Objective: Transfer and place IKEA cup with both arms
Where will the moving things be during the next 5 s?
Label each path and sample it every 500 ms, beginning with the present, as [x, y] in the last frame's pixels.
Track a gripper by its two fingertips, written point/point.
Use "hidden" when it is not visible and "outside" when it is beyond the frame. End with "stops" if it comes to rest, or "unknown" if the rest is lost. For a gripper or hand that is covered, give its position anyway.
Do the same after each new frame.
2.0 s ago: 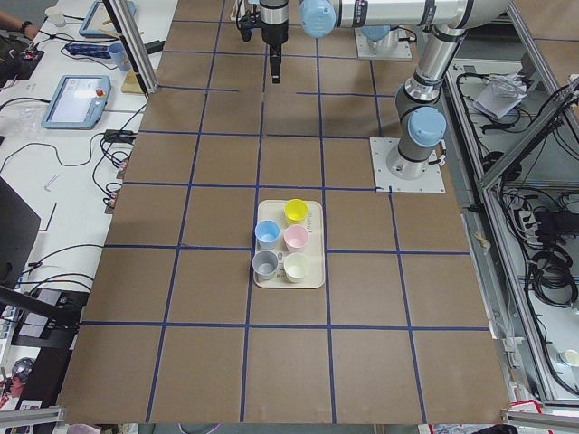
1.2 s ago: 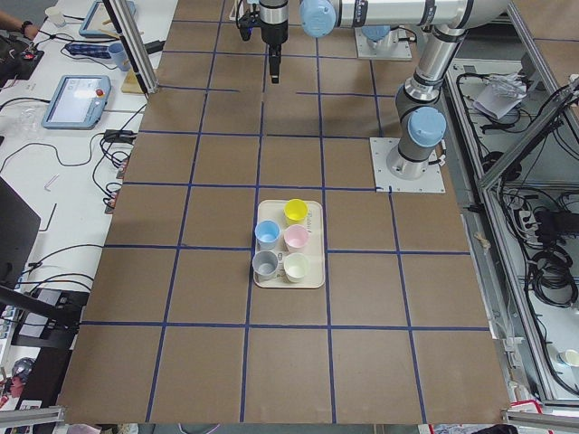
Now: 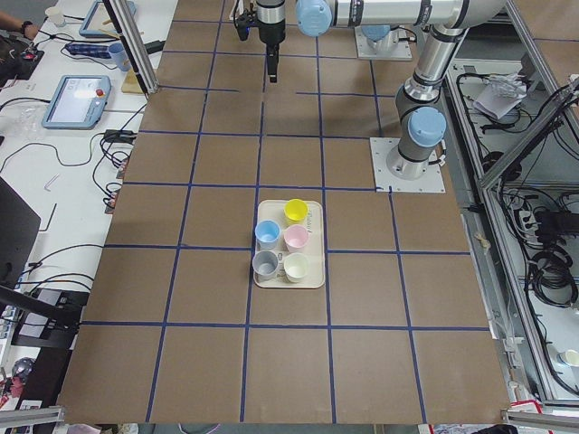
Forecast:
robot's left gripper: [273, 83]/[274, 66] [273, 83]/[273, 65] [268, 68]/[268, 46] [264, 54]/[261, 25] [265, 36]/[258, 6] [261, 22]/outside outside outside outside outside outside

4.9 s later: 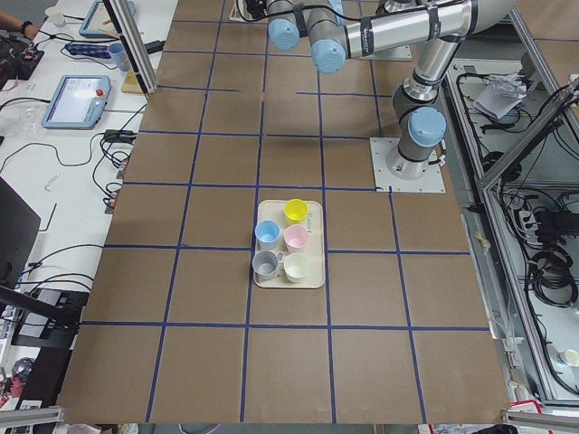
robot's left gripper: outside outside outside outside outside outside outside outside outside outside [247, 4]/[247, 3]

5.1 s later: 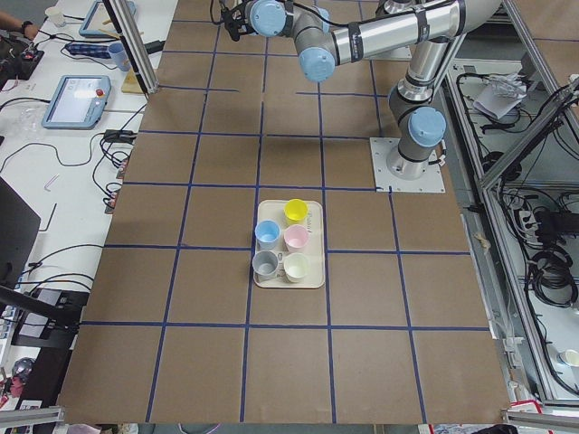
light blue cup: hidden [254, 66] [261, 112] [267, 156] [267, 178] [267, 201] [269, 208] stops
robot's left gripper: [246, 10]/[245, 9] [244, 55]/[244, 54] [258, 107]/[258, 106] [269, 152]/[269, 151] [266, 177]/[266, 176] [270, 199]/[270, 198] [272, 205]/[272, 204] [275, 209]/[276, 204] [273, 207]/[277, 187] [268, 167]/[268, 145] [269, 108]/[269, 88]

